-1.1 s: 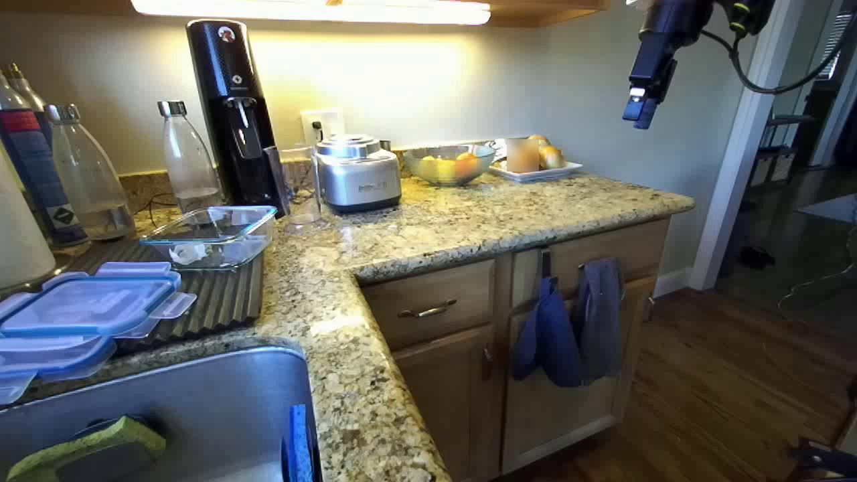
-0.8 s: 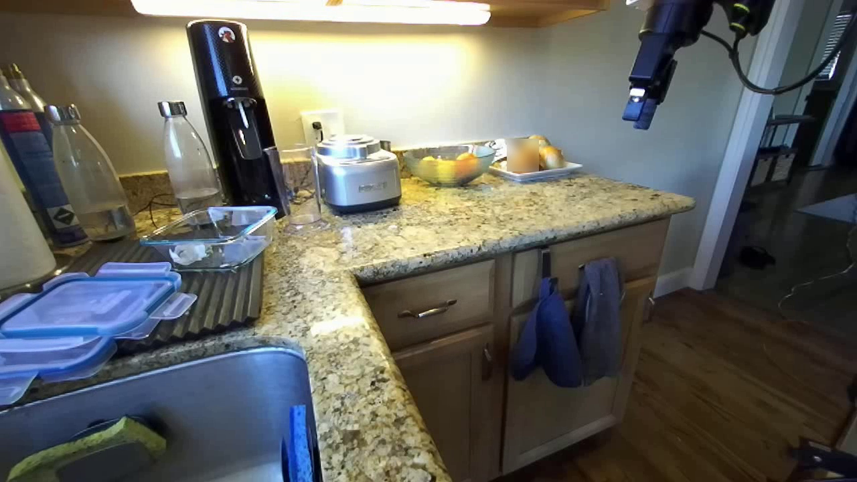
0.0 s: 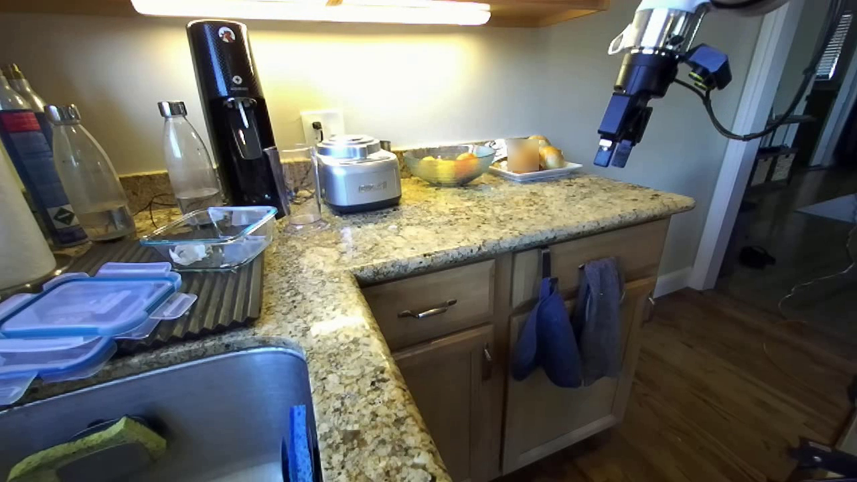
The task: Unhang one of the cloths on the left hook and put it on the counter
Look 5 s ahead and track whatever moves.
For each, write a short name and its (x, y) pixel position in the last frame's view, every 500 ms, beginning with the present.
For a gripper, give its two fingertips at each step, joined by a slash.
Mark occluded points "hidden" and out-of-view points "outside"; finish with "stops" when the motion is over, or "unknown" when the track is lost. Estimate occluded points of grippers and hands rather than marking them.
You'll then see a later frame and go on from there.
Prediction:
robot gripper: (601, 165)/(619, 166) (597, 196)/(617, 192) (591, 211)/(611, 207) (583, 253)/(607, 245) (584, 273)/(609, 263) (581, 281)/(606, 272) (573, 300)/(597, 291) (569, 310)/(592, 300) (564, 316)/(584, 307) (556, 321)/(575, 313) (553, 320)/(567, 313)

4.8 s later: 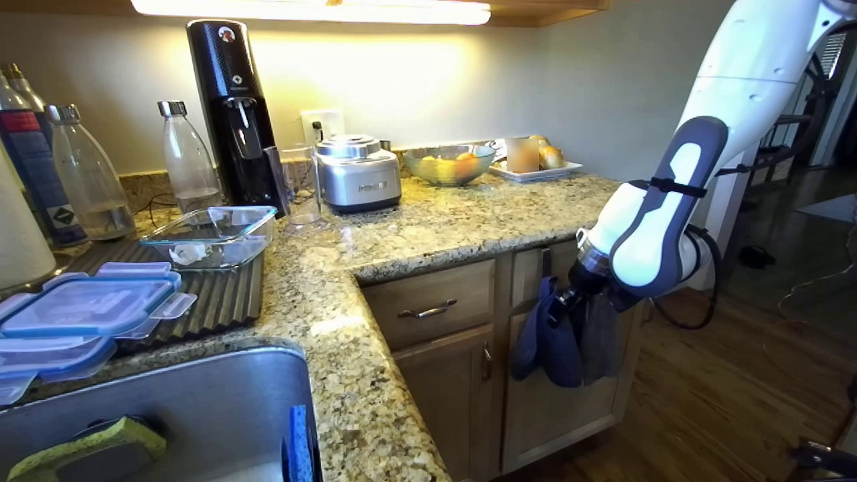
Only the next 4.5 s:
blue pot holder cloth: (557, 335) (559, 337) (561, 333) (565, 317) (569, 302) (570, 247) (558, 203) (551, 201) (545, 205) (539, 210)
robot gripper: (552, 321)/(568, 313) (556, 319)/(566, 312) (561, 309)/(567, 304) (566, 290)/(572, 285) (571, 270)/(578, 266) (572, 216)/(578, 212) (559, 176)/(566, 172) (550, 175)/(561, 167) (543, 178)/(557, 167) (535, 182)/(553, 167)

